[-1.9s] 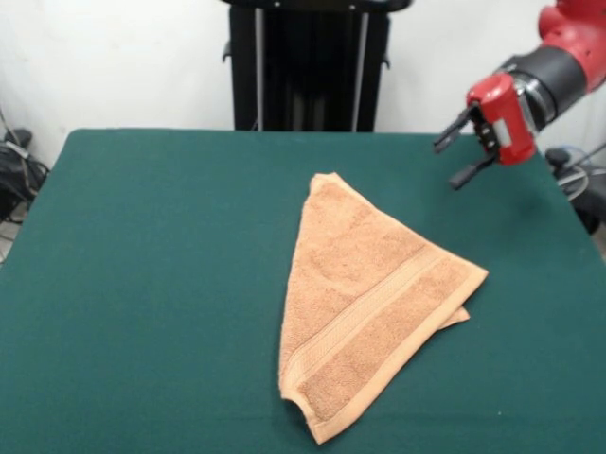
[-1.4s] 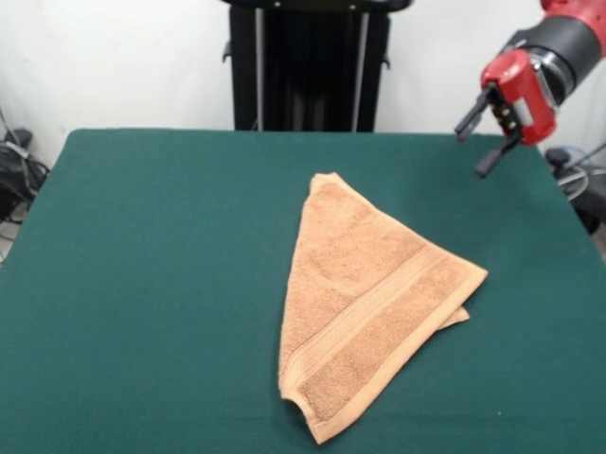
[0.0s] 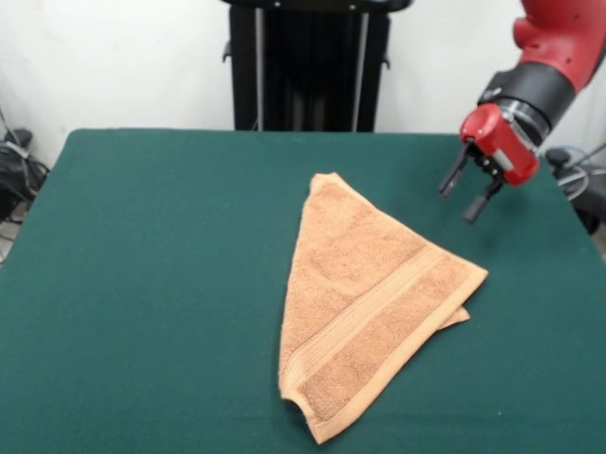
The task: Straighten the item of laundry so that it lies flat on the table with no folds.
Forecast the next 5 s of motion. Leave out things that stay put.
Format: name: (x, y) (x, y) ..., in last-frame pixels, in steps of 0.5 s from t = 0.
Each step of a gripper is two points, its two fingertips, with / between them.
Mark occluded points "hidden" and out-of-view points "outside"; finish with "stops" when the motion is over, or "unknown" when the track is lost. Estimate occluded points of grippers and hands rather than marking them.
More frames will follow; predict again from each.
gripper: (467, 217)/(449, 199) (468, 229)/(450, 212) (475, 240)/(457, 225) (476, 253)/(457, 239) (481, 261)/(462, 248) (486, 266)/(467, 252) (491, 272)/(471, 259) (490, 284)/(469, 270) (491, 288)/(470, 274) (492, 289)/(471, 275) (493, 293)/(472, 279)

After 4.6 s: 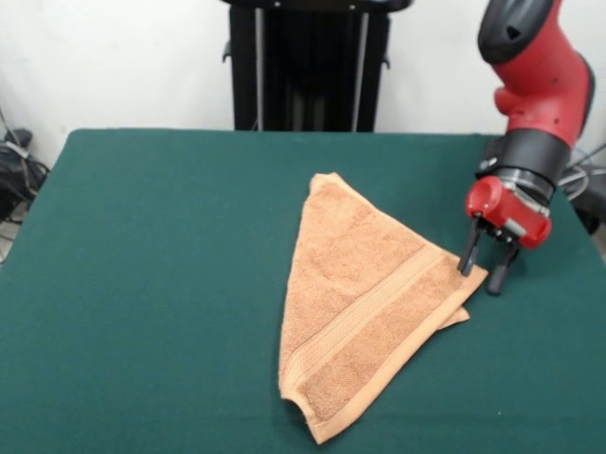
gripper: (493, 289)/(472, 275) (493, 294)/(472, 280) (484, 297)/(463, 285) (485, 301)/(464, 288) (485, 300)/(464, 288) (486, 301)/(464, 289) (486, 301)/(464, 289) (485, 300)/(463, 288) (485, 299)/(462, 288) (485, 299)/(462, 288) (479, 294)/(456, 283)

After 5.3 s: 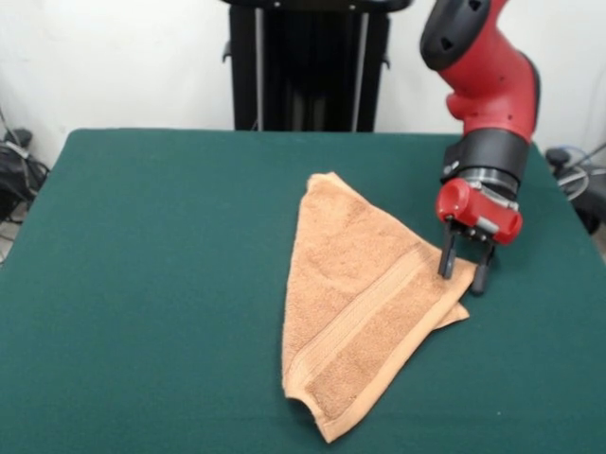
gripper: (477, 289)/(454, 278) (474, 286)/(452, 275) (474, 286)/(452, 275) (460, 281)/(460, 281) (458, 280)/(458, 280) (450, 277)/(450, 277) (437, 272)/(437, 272) (437, 272)/(437, 272) (438, 269)/(438, 269) (436, 259)/(436, 259) (435, 257)/(435, 257)

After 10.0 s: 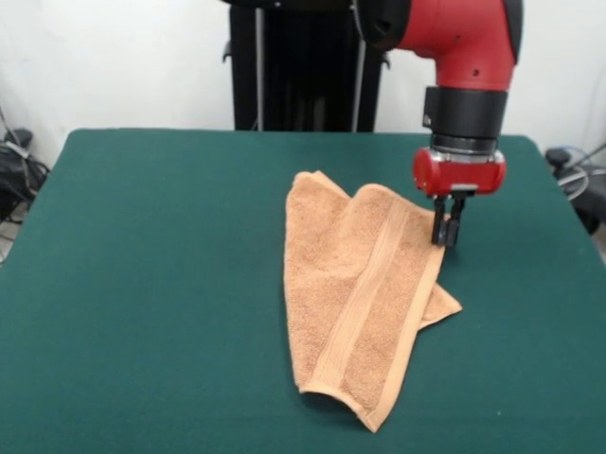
gripper: (449, 244)/(449, 244) (453, 239)/(453, 239) (453, 237)/(453, 237) (429, 233)/(429, 233) (408, 232)/(408, 232) (401, 236)/(401, 236) (389, 236)/(389, 236) (377, 231)/(377, 231) (364, 228)/(364, 228) (341, 223)/(341, 223) (343, 218)/(343, 218)

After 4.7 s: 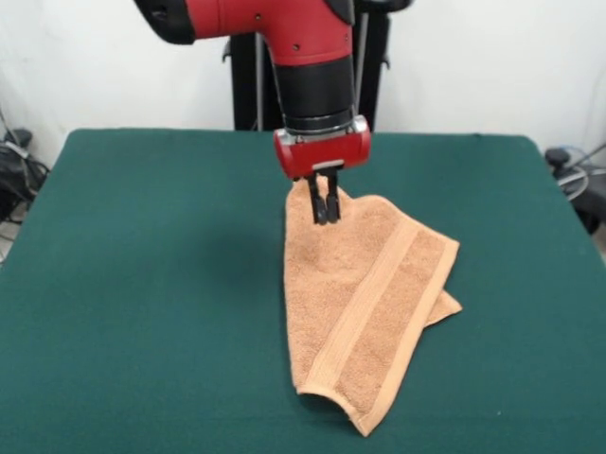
gripper: (336, 220)/(336, 220) (368, 217)/(368, 217) (462, 232)/(462, 232) (458, 233)/(458, 233) (457, 233)/(457, 233) (440, 217)/(440, 217) (440, 192)/(440, 192) (460, 186)/(460, 186) (479, 184)/(465, 184) (502, 178)/(476, 179) (497, 182)/(474, 181)

